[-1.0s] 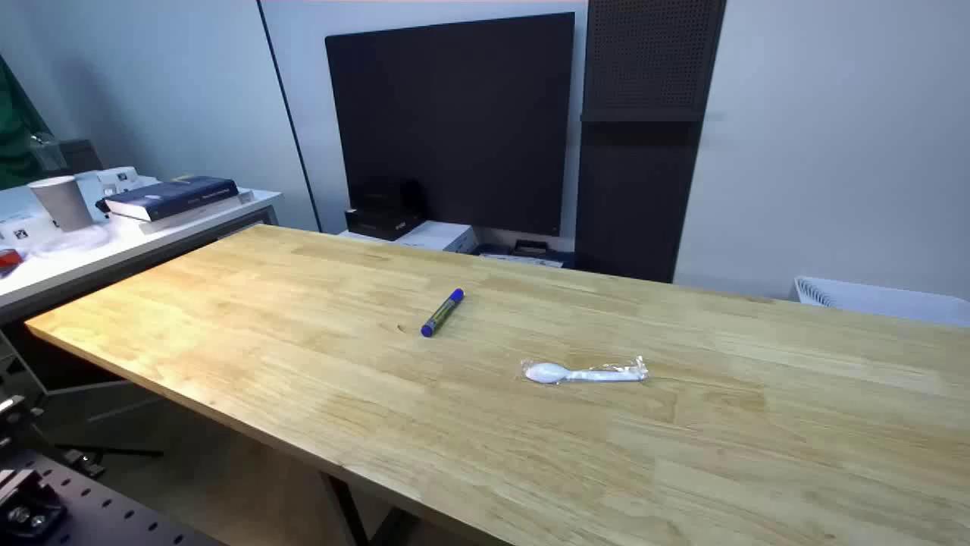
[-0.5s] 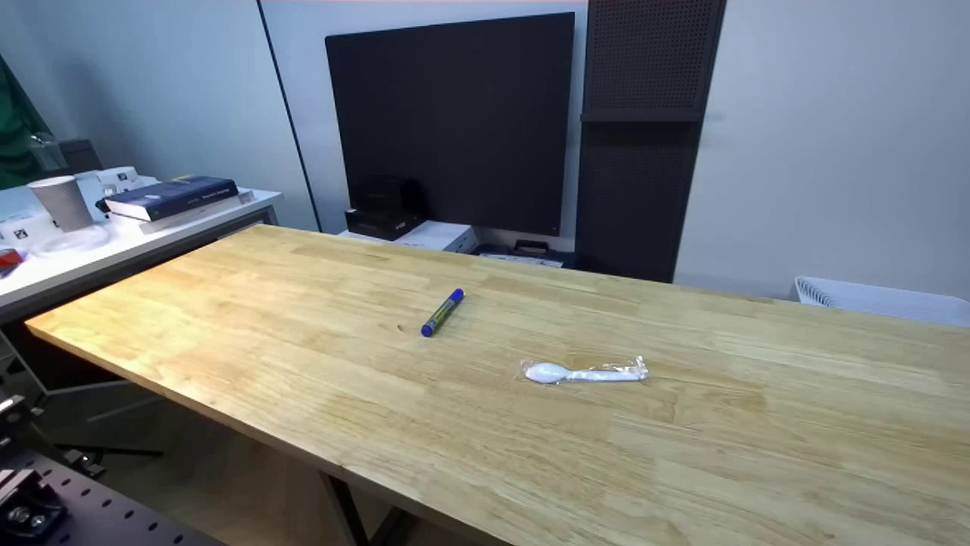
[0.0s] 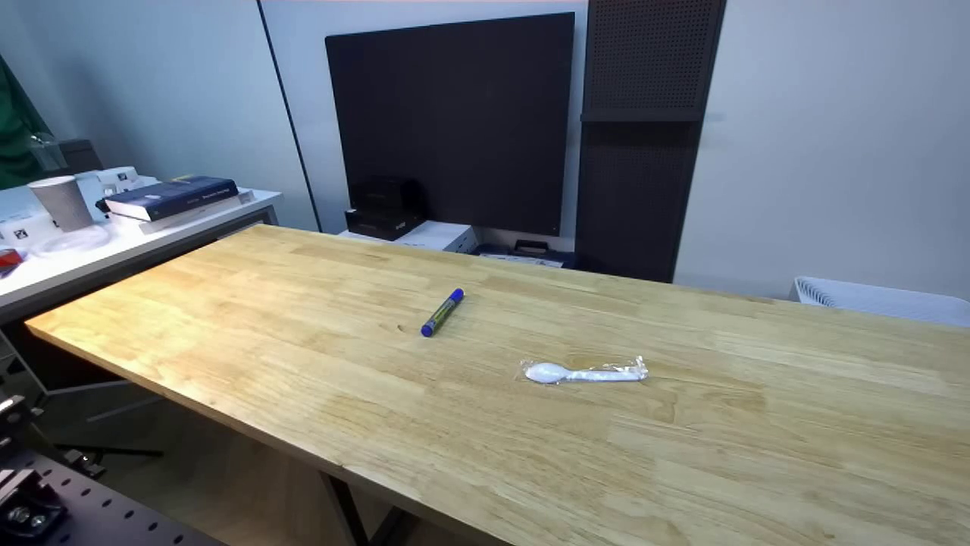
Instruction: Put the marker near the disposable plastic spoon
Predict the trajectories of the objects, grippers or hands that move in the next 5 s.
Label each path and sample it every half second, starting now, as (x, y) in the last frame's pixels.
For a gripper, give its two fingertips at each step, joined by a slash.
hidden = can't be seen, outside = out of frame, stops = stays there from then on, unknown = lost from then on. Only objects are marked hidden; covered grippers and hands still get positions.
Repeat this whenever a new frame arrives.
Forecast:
gripper: outside outside (522, 94)/(432, 102) (559, 85)/(467, 110) (543, 199)/(466, 197) (515, 236)/(450, 229) (509, 255)/(447, 248) (491, 292)/(439, 283) (499, 300)/(449, 292) (489, 284)/(447, 282) (427, 288)/(389, 277)

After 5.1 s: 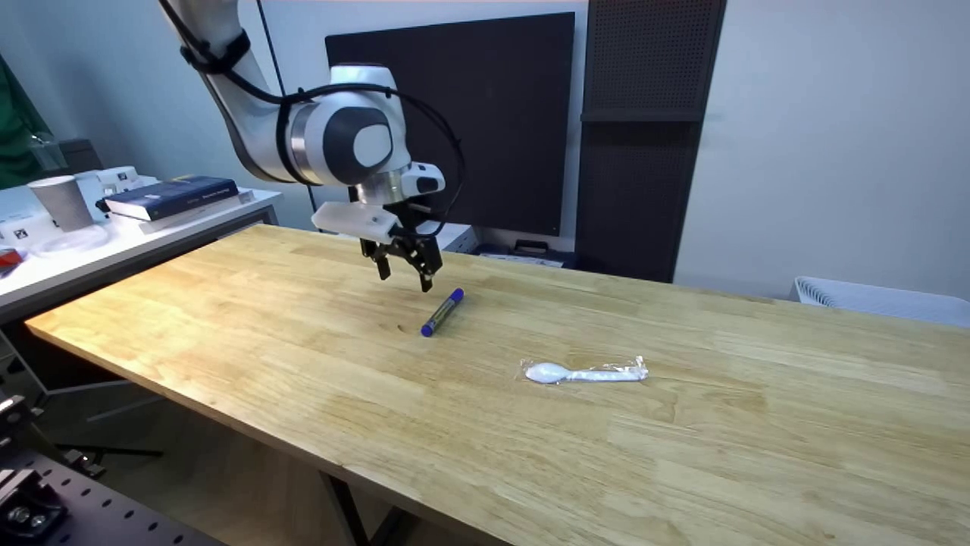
blue marker: (443, 312) (443, 312) (443, 312) (443, 312) (443, 312) (448, 314) (450, 314) (460, 298) (479, 277) (503, 285) (514, 310)
gripper: (426, 289)/(388, 278) (448, 291)/(405, 278) (453, 302)/(409, 285) (474, 319)/(425, 306) (474, 323)/(425, 315) (468, 317)/(441, 314) (459, 311)/(449, 310) (466, 302)/(456, 300) (483, 272)/(474, 268) (510, 285)/(504, 278) (518, 320)/(513, 312)

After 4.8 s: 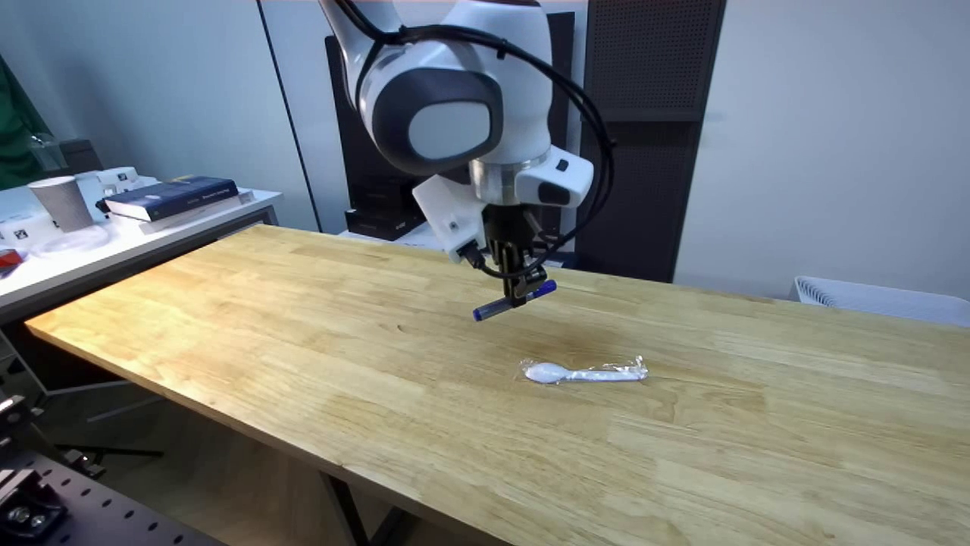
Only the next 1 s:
blue marker: (515, 300) (511, 324) (506, 343)
gripper: (519, 305)/(514, 297) (514, 332)/(510, 323) (508, 348)/(504, 338)

